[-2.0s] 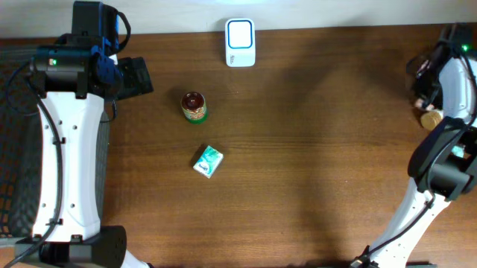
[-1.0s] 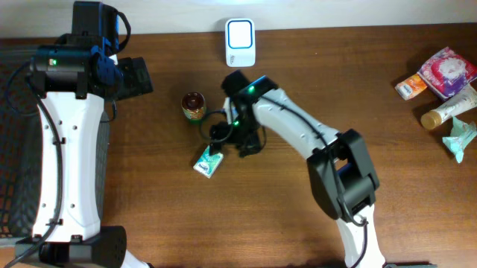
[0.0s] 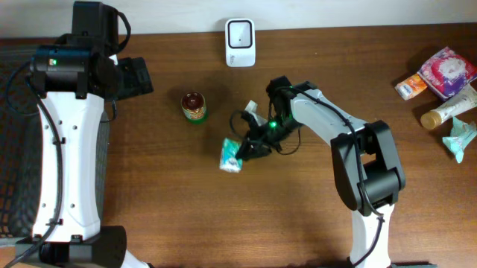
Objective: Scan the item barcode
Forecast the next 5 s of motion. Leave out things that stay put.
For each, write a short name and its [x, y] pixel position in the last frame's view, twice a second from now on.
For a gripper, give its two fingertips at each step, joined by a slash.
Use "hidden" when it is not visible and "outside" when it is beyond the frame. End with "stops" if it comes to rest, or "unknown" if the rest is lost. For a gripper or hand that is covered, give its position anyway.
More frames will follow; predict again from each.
teal tissue pack: [231, 155] [260, 56] [257, 14] [316, 32] [433, 88] hidden [426, 100] stops
jar with green lid: [194, 107] [194, 107] [194, 107] [194, 107] [194, 107] [194, 107] [194, 107] [195, 107] [202, 103] [208, 100] [224, 101]
robot's right gripper: [240, 162]/[240, 162] [274, 96]/[274, 96] [261, 29]/[261, 29] [371, 48]/[372, 48] [422, 80]/[456, 91] [282, 59]/[308, 66] [177, 95]/[208, 84] [175, 111]/[203, 99] [207, 113]/[230, 104] [188, 98]/[217, 88] [202, 101]/[224, 95]

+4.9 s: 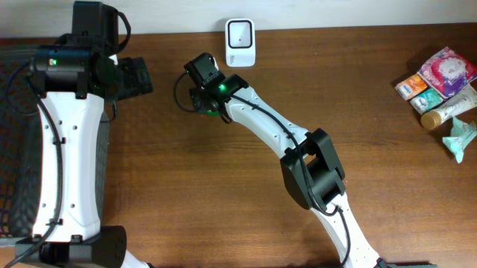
jar with green lid: [209, 101] [284, 99] [300, 101] hidden [291, 100] [274, 104] [265, 101] [267, 106] [271, 110] stops
robot's right gripper: [199, 100]/[221, 92] [275, 90]/[299, 101] [285, 97]/[312, 103] [294, 98]/[314, 93] [279, 111]/[294, 99] [245, 95]/[280, 86] [266, 85]/[294, 102] [259, 91]/[284, 100] [261, 94]/[286, 97] [254, 104]/[283, 102] [249, 109]/[273, 97]

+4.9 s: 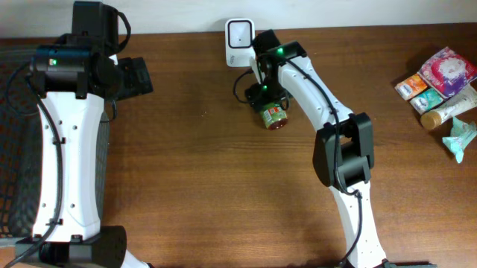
jar with green lid: [273, 113] [275, 112] [271, 112] [275, 100] [277, 97] [276, 103] [278, 104] [267, 108] [248, 113] [234, 118] [235, 121]
robot's right gripper: [253, 109]/[278, 97] [261, 119]/[284, 103] [257, 115]/[277, 100] [255, 85]/[273, 81] [271, 88]/[292, 88] [263, 80]/[292, 78] [268, 89]/[290, 91] [272, 83]/[289, 85] [268, 96]/[299, 98] [229, 103]/[260, 101] [221, 109]/[255, 107]

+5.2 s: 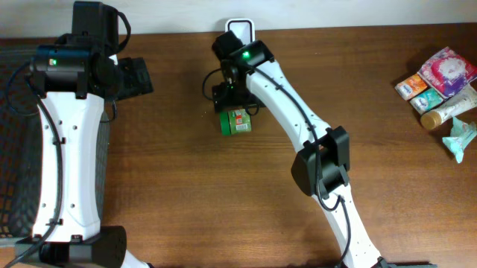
jar with green lid: [236, 122] [236, 122] [244, 116] [257, 110] [262, 106] [261, 105] [260, 104] [241, 31] [239, 23] [366, 54] [391, 76]
robot's right gripper: [221, 111]/[254, 106] [221, 122]/[247, 117] [264, 92]/[278, 102] [293, 94]/[320, 105] [249, 101]/[281, 88] [246, 91]/[276, 104] [253, 99]/[270, 107] [233, 27]/[252, 24] [230, 19]/[249, 13] [386, 39]/[410, 43] [387, 67]/[415, 75]

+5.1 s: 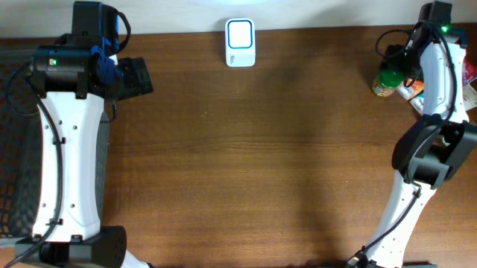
robot's left gripper: [93, 94]/[138, 82] [93, 95]/[138, 82] [93, 94]/[138, 82] [93, 94]/[138, 82] [93, 94]/[138, 82] [93, 94]/[138, 82] [93, 94]/[138, 82] [122, 107]/[168, 101] [133, 171]/[175, 173] [121, 170]/[161, 169] [111, 172]/[152, 169]
robot's right gripper: [384, 66]/[416, 75] [407, 100]/[454, 120] [349, 201]/[389, 215] [327, 170]/[366, 158] [332, 164]/[372, 158] stops

